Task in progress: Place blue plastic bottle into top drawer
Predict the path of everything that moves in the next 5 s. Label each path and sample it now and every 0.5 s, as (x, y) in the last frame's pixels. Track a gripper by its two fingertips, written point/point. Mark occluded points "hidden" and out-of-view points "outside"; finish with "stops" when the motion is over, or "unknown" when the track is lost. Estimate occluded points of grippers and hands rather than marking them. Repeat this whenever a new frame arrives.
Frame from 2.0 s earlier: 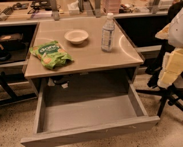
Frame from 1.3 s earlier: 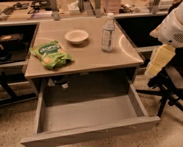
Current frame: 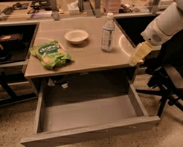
robot gripper: (131, 65)/(131, 59) (123, 55)/(124, 49) (118, 48)/(119, 43) (114, 45)/(115, 40) (110, 46)/(111, 40) (106, 47)/(107, 41) (103, 48)/(105, 42) (102, 47)/(104, 42) (103, 46)/(104, 42) (103, 46)/(104, 43) (106, 49)/(107, 45)

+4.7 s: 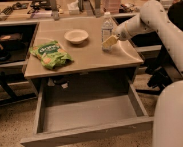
clear plastic water bottle: (107, 34) (113, 38) (114, 40) (113, 42) (114, 46) (117, 57) (118, 65) (118, 73) (118, 87) (116, 96) (114, 93)
robot gripper: (103, 46)/(104, 43) (107, 50)/(108, 47) (108, 53)/(109, 49) (107, 55)/(109, 51) (108, 60)/(109, 56) (110, 71)/(111, 67) (110, 78)/(111, 74) (110, 86)/(111, 81) (109, 99)/(110, 95) (107, 108)/(109, 103) (106, 105)/(108, 100)

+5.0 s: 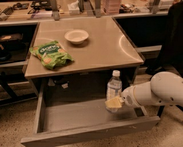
robot gripper: (106, 105)/(108, 100) (106, 103)/(108, 98) (106, 102)/(109, 98) (106, 102)/(109, 98) (105, 102)/(110, 98) (106, 101)/(111, 97) (106, 100)/(112, 96) (106, 100)/(113, 97) stops

